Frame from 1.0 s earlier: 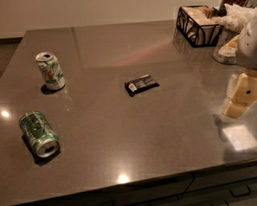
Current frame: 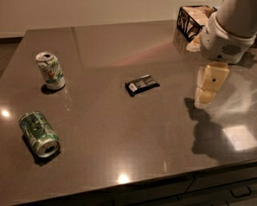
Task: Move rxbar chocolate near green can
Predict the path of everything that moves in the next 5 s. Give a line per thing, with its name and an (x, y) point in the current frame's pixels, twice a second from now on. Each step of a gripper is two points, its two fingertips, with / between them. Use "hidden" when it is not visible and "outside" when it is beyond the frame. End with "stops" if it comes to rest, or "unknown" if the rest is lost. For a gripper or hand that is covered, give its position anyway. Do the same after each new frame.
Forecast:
black chocolate rxbar: (141, 85) (141, 85) (141, 85) (141, 85) (141, 85) (141, 85) (141, 84) (141, 84) (133, 89) (118, 98) (104, 110)
robot gripper: (200, 107)/(188, 49) (179, 101)/(161, 52) (161, 99)/(141, 58) (153, 100)/(132, 63) (148, 99)/(132, 71) (144, 96)/(133, 78) (143, 94)/(134, 78) (141, 91)/(135, 79) (134, 95)/(127, 84) (119, 104)/(112, 92) (105, 117)/(96, 103)

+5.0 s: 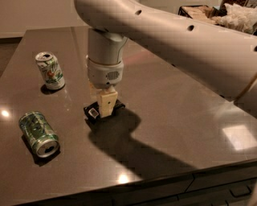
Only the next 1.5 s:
black chocolate rxbar: (104, 110) (95, 118) (90, 122) (87, 124)
robot gripper: (105, 117)/(96, 103) (97, 125)/(88, 110) (91, 130)/(82, 115) (88, 132)/(79, 117)

